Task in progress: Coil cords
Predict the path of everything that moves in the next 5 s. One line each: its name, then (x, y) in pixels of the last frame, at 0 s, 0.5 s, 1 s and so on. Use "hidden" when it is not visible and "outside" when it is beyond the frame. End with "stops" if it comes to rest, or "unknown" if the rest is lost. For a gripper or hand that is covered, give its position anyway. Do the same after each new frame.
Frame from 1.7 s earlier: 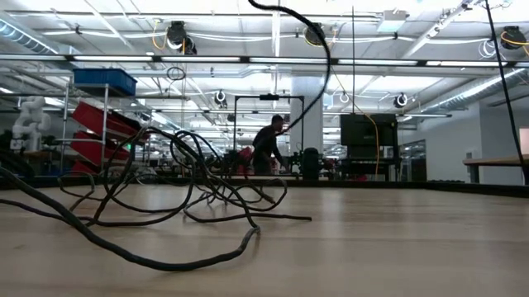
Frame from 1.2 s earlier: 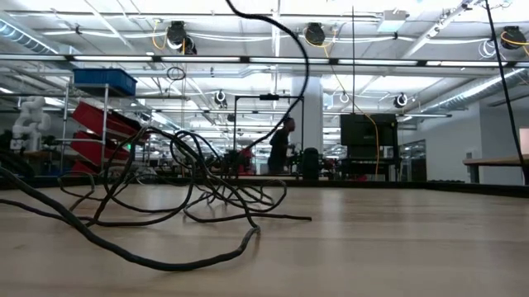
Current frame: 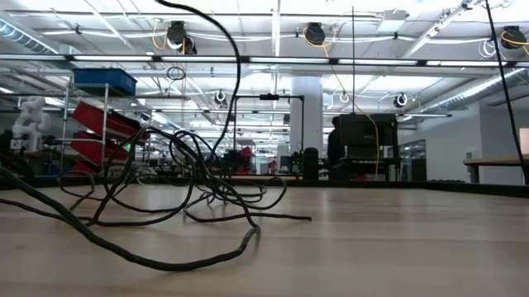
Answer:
black cord: (181, 177) (183, 177) (182, 177) (193, 178) (194, 179) (191, 178) (193, 179) (194, 179) (193, 179) (186, 178) (177, 178)

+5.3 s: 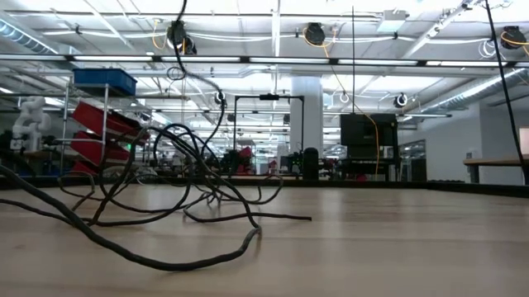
black cord: (175, 177) (179, 177) (188, 178) (195, 181) (191, 180) stops

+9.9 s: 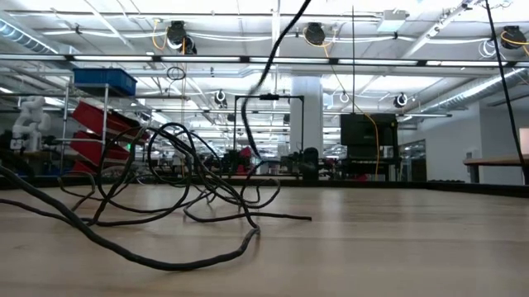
black cord: (188, 181) (186, 179) (185, 177) (187, 177) (186, 177) (186, 177) (186, 177) (186, 177) (183, 177) (176, 177) (171, 177)

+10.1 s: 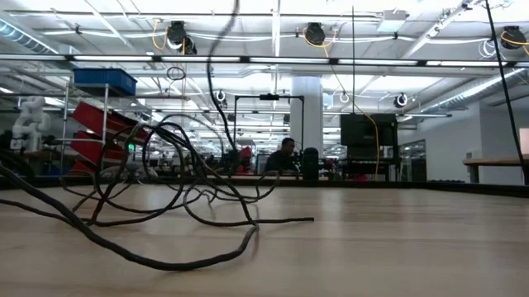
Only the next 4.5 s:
black cord: (174, 176) (174, 166) (171, 181) (172, 181) (173, 181) (188, 185) (197, 186) (200, 186) stops

